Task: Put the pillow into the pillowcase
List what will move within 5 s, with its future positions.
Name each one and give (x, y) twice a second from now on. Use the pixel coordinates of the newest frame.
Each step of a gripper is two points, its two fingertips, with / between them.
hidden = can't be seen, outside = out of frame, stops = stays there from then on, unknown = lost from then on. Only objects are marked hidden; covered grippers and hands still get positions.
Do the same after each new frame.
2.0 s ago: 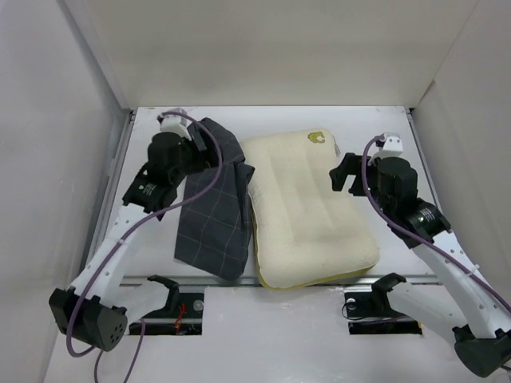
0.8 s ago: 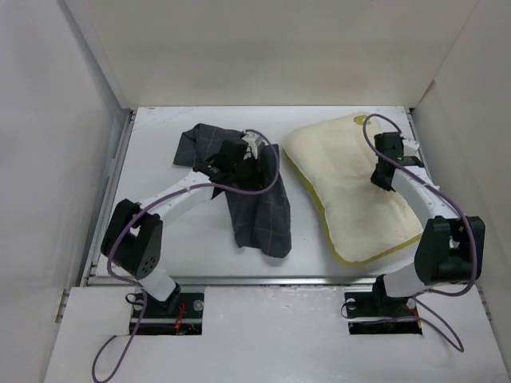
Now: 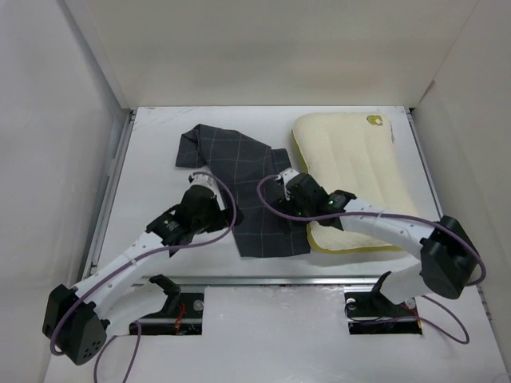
dark grey checked pillowcase: (250, 188) (250, 188) (252, 167) (277, 165) (283, 167) (283, 168) (256, 184) (251, 182) (248, 179) (253, 174) (258, 169)
robot's left gripper: (217, 221)/(243, 215) (213, 231)/(239, 223) (216, 225)/(242, 220) (254, 206)/(280, 211) (297, 208)/(303, 211) (285, 194)/(285, 195) (251, 174)/(252, 174) (254, 169)/(255, 169) (256, 165)/(257, 166) (256, 164)/(257, 164) (227, 144)/(228, 144)
robot's right gripper: (281, 224)/(300, 212) (294, 225)/(294, 225) (304, 152)/(304, 152) (360, 138)/(360, 138) (366, 145)/(389, 154) (348, 183)/(364, 187) (320, 180)/(335, 179) (299, 241)/(316, 232) (260, 238)/(279, 225) (272, 202)/(290, 203) (302, 173)/(302, 173)

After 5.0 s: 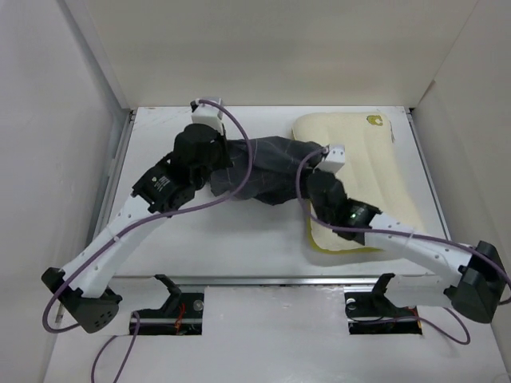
dark grey checked pillowcase: (259, 169) (252, 144) (222, 78) (227, 159) (239, 184) (239, 184) (239, 184) (233, 184) (224, 184) (214, 184) (208, 184)
robot's left gripper: (227, 144)/(228, 144) (206, 99)/(207, 99) outside (176, 153)/(177, 153) (183, 174)/(196, 170) (182, 176)/(206, 165) (188, 176)/(192, 174) (186, 205)/(186, 204) (185, 211)/(201, 198) (188, 174)/(213, 163) (186, 167)/(209, 158)
robot's right gripper: (302, 173)/(302, 173) (286, 94)/(286, 94) outside (271, 194)/(271, 194) (291, 210)/(312, 195) (273, 213)/(295, 202) (265, 211)/(288, 204) (246, 179)/(267, 173) (244, 165)/(264, 156) (267, 208)/(287, 198) (266, 221)/(285, 212)

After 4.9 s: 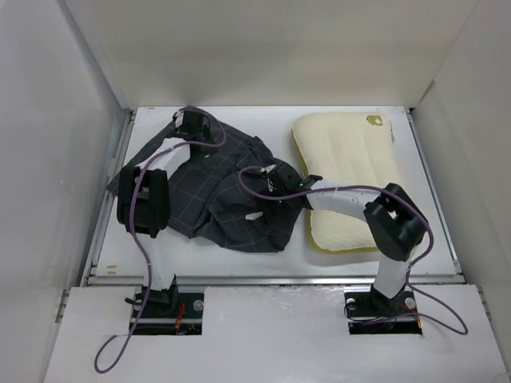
cream pillow with yellow edge: (356, 184) (356, 184) (356, 184) (356, 184) (356, 184) (356, 184) (356, 184) (356, 184) (356, 184) (356, 187) (352, 208)
dark grey checked pillowcase: (208, 184) (204, 180) (199, 190) (197, 192) (194, 192) stops
robot's left gripper: (186, 163)/(210, 154) (183, 163)/(183, 163) (135, 182)/(136, 181) (158, 143)/(181, 130) (201, 159)/(226, 153) (226, 170)/(252, 170) (234, 199)/(261, 205) (239, 206)/(260, 213) (248, 194)/(249, 194) (251, 163)/(252, 163) (245, 153)/(245, 154)
robot's right gripper: (266, 220)/(284, 211) (258, 207)/(277, 198) (260, 187)/(271, 181) (256, 202)/(273, 191) (259, 200)/(259, 200) (285, 237)/(288, 235) (285, 199)/(310, 190) (340, 150)/(366, 155) (326, 150)/(345, 152) (337, 151)/(337, 151) (333, 171)/(333, 171)

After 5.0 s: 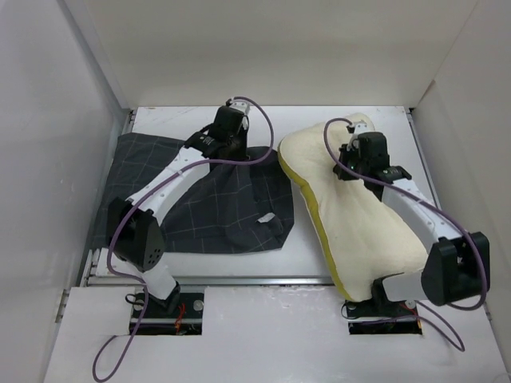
cream pillow with yellow edge: (353, 207) (341, 217) (332, 223) (323, 228) (319, 231) (317, 233) (316, 234) (314, 235) (309, 237) (304, 240) (287, 256)
dark grey checked pillowcase: (192, 195) (191, 195) (188, 194) (185, 193) (181, 194) (177, 196) (175, 197) (174, 197) (171, 198) (167, 199) (165, 201)
robot's left gripper: (245, 154)/(245, 154) (245, 158)/(246, 158) (249, 159)/(250, 159) (247, 150)/(248, 150) (245, 154)/(246, 154) (202, 172)/(231, 170) (228, 146)/(256, 150) (238, 183)/(239, 184) (233, 174)/(234, 174) (228, 166)/(229, 166) (234, 146)/(235, 146)
robot's right gripper: (335, 169)/(335, 169) (317, 182)/(317, 182) (296, 179)/(296, 179) (300, 181)/(300, 181) (272, 200)/(288, 197) (275, 167)/(302, 164) (295, 152)/(317, 154) (286, 153)/(304, 153) (294, 158)/(294, 158) (294, 157)/(294, 157) (254, 178)/(254, 178)

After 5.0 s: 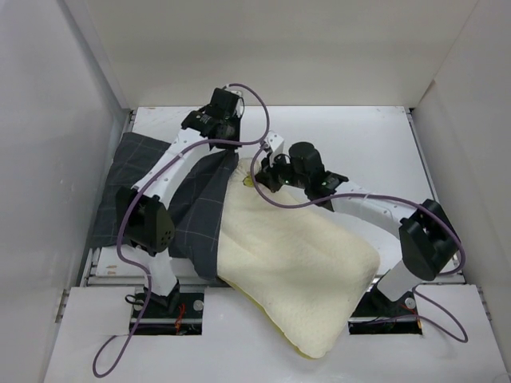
cream pillow with yellow edge: (287, 257) (283, 259) (278, 255) (280, 239) (281, 244) (278, 241) (278, 241) (278, 240) (277, 234) (276, 231) (275, 231)
dark grey checked pillowcase: (165, 201) (166, 199) (169, 192) (179, 174) (184, 172) (184, 171) (181, 171) (181, 171) (179, 170) stops
robot's left gripper: (235, 146)/(236, 146) (247, 151)/(248, 151) (249, 157)/(250, 157) (275, 139)/(276, 139) (283, 134)/(284, 135) (274, 138)/(298, 145) (222, 165)/(252, 168) (218, 184)/(245, 185) (239, 171)/(241, 172) (233, 153)/(253, 156) (253, 152)/(258, 153)
robot's right gripper: (253, 178)/(253, 178) (242, 187)/(242, 187) (240, 174)/(240, 174) (265, 148)/(265, 148) (260, 157)/(260, 157) (256, 158)/(267, 154) (284, 178)/(303, 172) (267, 204)/(286, 193) (263, 196)/(282, 186) (268, 175)/(287, 166) (268, 178)/(270, 177)

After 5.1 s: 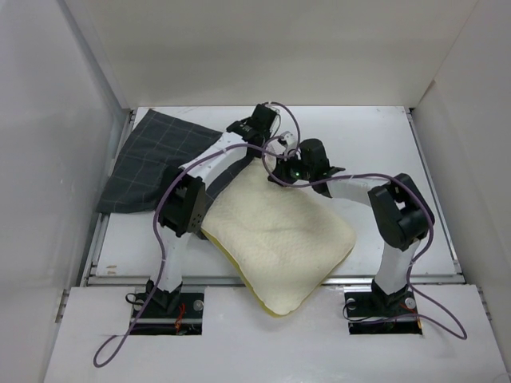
cream pillow with yellow edge: (275, 231) (274, 232) (264, 238) (263, 244) (264, 243) (262, 241) (240, 243) (241, 242) (241, 242) (238, 242) (236, 244)
dark grey checked pillowcase: (176, 167) (178, 167) (185, 162) (189, 161) (190, 161) (190, 161) (208, 152) (207, 149) (204, 150) (196, 148) (190, 148)
robot's left gripper: (254, 152)/(256, 153) (256, 144)/(257, 144) (269, 148)/(270, 148) (272, 175)/(293, 185) (251, 188)/(279, 196) (239, 225)/(252, 225) (231, 198)/(234, 198) (253, 182)/(280, 191) (270, 190)/(296, 196) (268, 188)/(269, 188) (259, 176)/(260, 176)
robot's right gripper: (268, 178)/(268, 177) (268, 176)/(268, 176) (261, 178)/(261, 178) (269, 184)/(269, 184) (273, 191)/(289, 185) (271, 184)/(280, 181) (266, 215)/(272, 211) (297, 171)/(312, 169) (325, 165)/(341, 166) (311, 169)/(327, 166) (284, 154)/(298, 145)

